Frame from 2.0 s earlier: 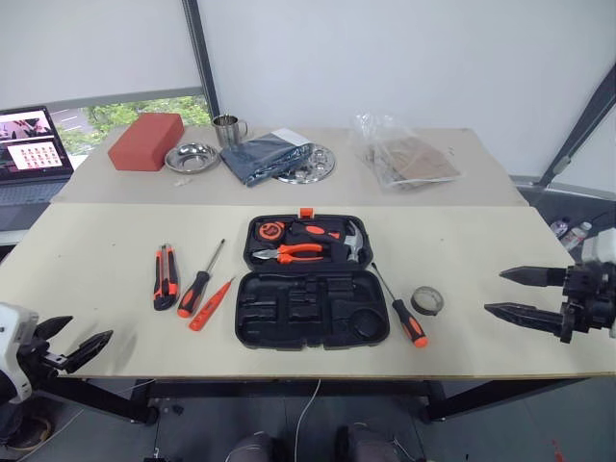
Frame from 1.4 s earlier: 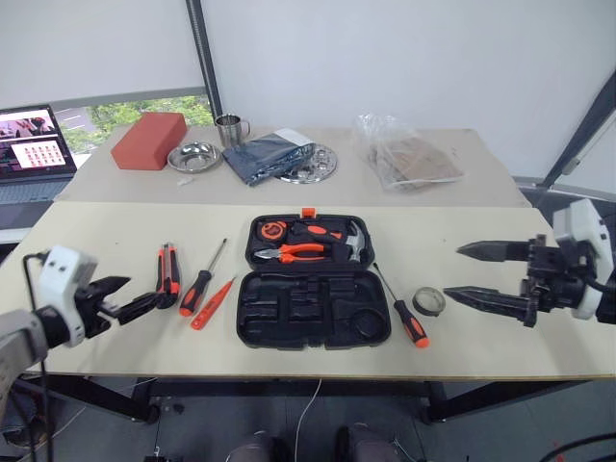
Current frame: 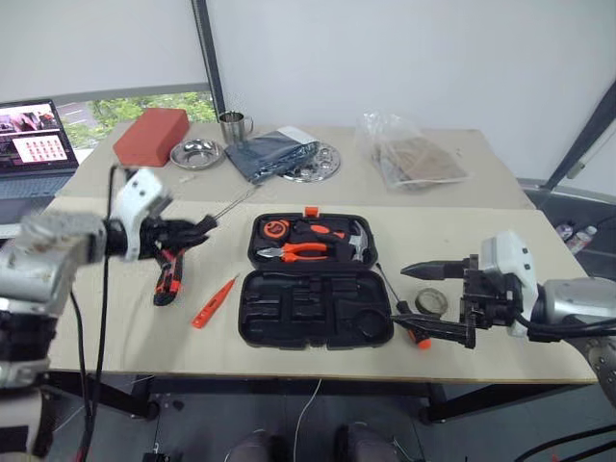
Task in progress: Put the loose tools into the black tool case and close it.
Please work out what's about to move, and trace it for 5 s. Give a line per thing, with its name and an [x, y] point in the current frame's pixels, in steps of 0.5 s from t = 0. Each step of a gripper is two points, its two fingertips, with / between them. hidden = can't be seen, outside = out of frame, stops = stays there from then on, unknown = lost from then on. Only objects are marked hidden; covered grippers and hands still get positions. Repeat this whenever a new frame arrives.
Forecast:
black and orange screwdriver: [205, 224] [278, 270] [296, 277] [300, 278] [298, 277] stops
black and orange screwdriver: [405, 312] [404, 312] [410, 313] [412, 314] [409, 312] [406, 310] [414, 282] [357, 284] [336, 287] [332, 289] [330, 290]
left gripper: [200, 226]/[209, 237] [271, 266]/[275, 275] [294, 272]/[295, 281] [305, 272]/[304, 279] [295, 258]/[300, 266] [299, 254]/[294, 290] [286, 253]/[281, 296] [267, 264]/[260, 306] [263, 267]/[257, 310] [263, 265]/[259, 307] [237, 274]/[242, 312]
right gripper: [400, 270]/[389, 318] [393, 263]/[380, 309] [390, 260]/[374, 305] [390, 258]/[373, 302] [438, 292]/[410, 322] [430, 322]/[400, 328] [429, 296]/[409, 301] [372, 282]/[365, 295] [344, 281]/[341, 294] [328, 283]/[326, 291] [321, 279]/[320, 296]

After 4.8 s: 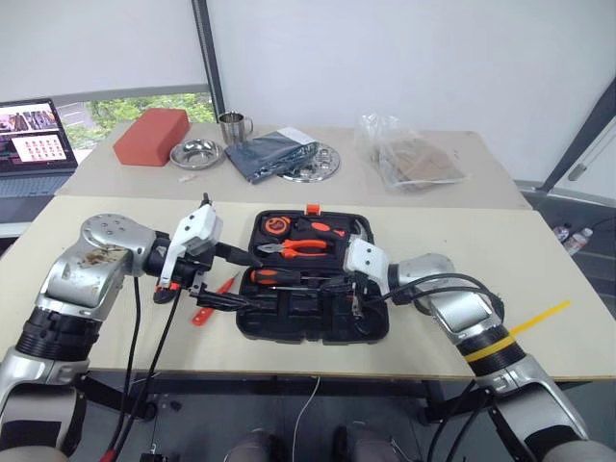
orange voltage tester pen: [214, 301] [217, 299] [220, 296] [212, 289] [242, 288] [286, 292] [288, 294] stops
left gripper: [263, 264]/[260, 306] [199, 289]/[215, 321] [170, 296]/[199, 317] [194, 286]/[210, 297] [234, 283]/[240, 291] [275, 285]/[273, 295] [283, 285]/[277, 302] [292, 285]/[281, 310] [295, 284]/[288, 301] [298, 290]/[296, 295] [294, 288]/[292, 293]
right gripper: [320, 283]/[319, 289] [324, 274]/[323, 306] [329, 271]/[325, 319] [348, 271]/[339, 319] [367, 278]/[354, 325] [383, 289]/[367, 335] [386, 285]/[367, 330] [389, 282]/[368, 325] [388, 280]/[367, 323] [386, 280]/[366, 322] [381, 280]/[362, 321]

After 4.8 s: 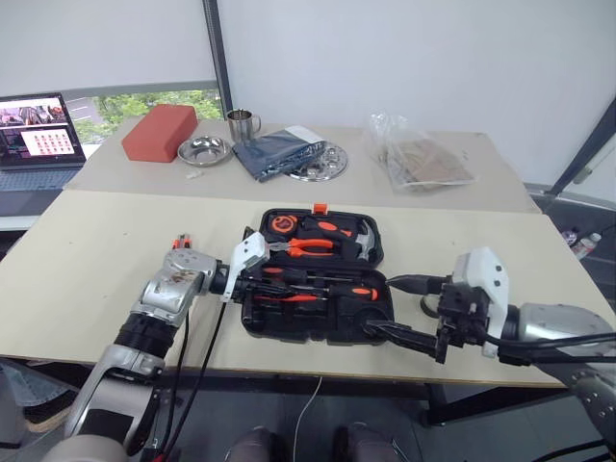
orange and black utility knife: [176, 267] [173, 269] [170, 271] [175, 269] [175, 269] [174, 264] [236, 290] [297, 319] [301, 320] [305, 321] [307, 321]
left gripper: [298, 290]/[296, 295] [287, 287]/[285, 292] [275, 284]/[273, 289] [118, 309]/[151, 316] [162, 265]/[171, 270] [169, 270]/[182, 274] [220, 287]/[225, 301] [272, 306]/[267, 329] [278, 309]/[274, 326] [284, 312]/[282, 322] [293, 306]/[289, 316]
right gripper: [386, 281]/[366, 322] [375, 278]/[357, 319] [363, 274]/[349, 316] [325, 266]/[321, 313] [319, 267]/[315, 312] [326, 273]/[319, 320] [361, 295]/[349, 342] [392, 309]/[375, 357] [393, 307]/[375, 352] [395, 304]/[375, 347] [408, 306]/[387, 348]

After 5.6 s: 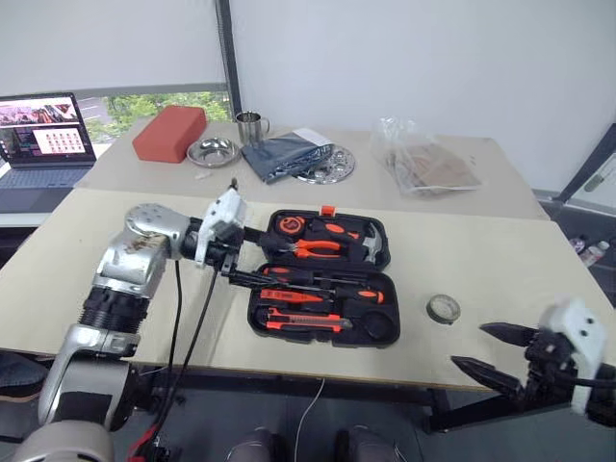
black and orange screwdriver: [306, 276] [304, 277] [305, 277] [303, 276] [305, 276] [304, 282] [299, 296] [296, 306] [299, 297] [305, 277] [311, 257]
black and orange screwdriver: [340, 293] [337, 292] [340, 293] [339, 293] [340, 293] [340, 296] [338, 310] [336, 322] [338, 313] [343, 291] [348, 269]
orange voltage tester pen: [294, 296] [291, 296] [293, 296] [292, 296] [294, 296] [292, 302] [288, 318] [284, 329] [287, 320] [295, 298] [303, 276]
orange and black utility knife: [307, 321] [305, 321] [307, 322] [306, 321] [307, 321] [307, 326] [305, 344] [299, 358] [303, 348] [311, 323] [320, 298]
roll of tape: [443, 309] [439, 307] [422, 312] [386, 320] [376, 325] [379, 327] [380, 343] [376, 360] [378, 349] [381, 323] [385, 296]
black tool case: [325, 279] [323, 279] [325, 279] [324, 279] [325, 279] [325, 283] [321, 297] [318, 308] [321, 296] [328, 269] [335, 242]
left gripper: [293, 247]/[288, 284] [295, 259]/[289, 303] [293, 271]/[285, 317] [290, 279]/[280, 326] [270, 280]/[264, 311] [241, 291]/[240, 297] [243, 312]/[241, 319] [247, 293]/[246, 299] [264, 242]/[263, 247] [266, 220]/[266, 226] [269, 198]/[269, 204]
right gripper: [479, 326]/[450, 358] [452, 310]/[431, 332] [413, 312]/[401, 323] [380, 320]/[373, 330] [388, 305]/[385, 314] [408, 293]/[409, 298] [403, 315]/[404, 321] [398, 299]/[398, 305] [385, 246]/[386, 253] [393, 225]/[394, 231] [401, 204]/[402, 210]

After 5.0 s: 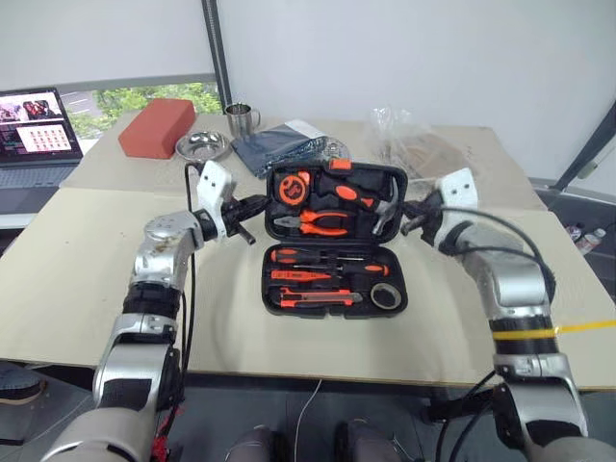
black tool case: [335, 242] [335, 266] [337, 283] [346, 285] [354, 286] [357, 286] [357, 286] [349, 281] [341, 278] [337, 277] [333, 276]
left gripper: [269, 198]/[269, 204] [214, 249]/[223, 260] [195, 277]/[209, 289] [251, 258]/[258, 267] [307, 240]/[307, 245] [348, 270]/[347, 275] [359, 282]/[358, 287] [358, 282]/[356, 287] [353, 280]/[351, 285] [348, 279]/[346, 284] [344, 278]/[342, 283]
right gripper: [401, 204]/[402, 210] [429, 273]/[419, 289] [442, 318]/[427, 339] [423, 307]/[416, 321] [404, 296]/[405, 302] [401, 310]/[402, 315] [394, 325]/[396, 330] [384, 313]/[386, 317] [380, 302]/[382, 306] [376, 293]/[378, 298] [369, 281]/[371, 287]

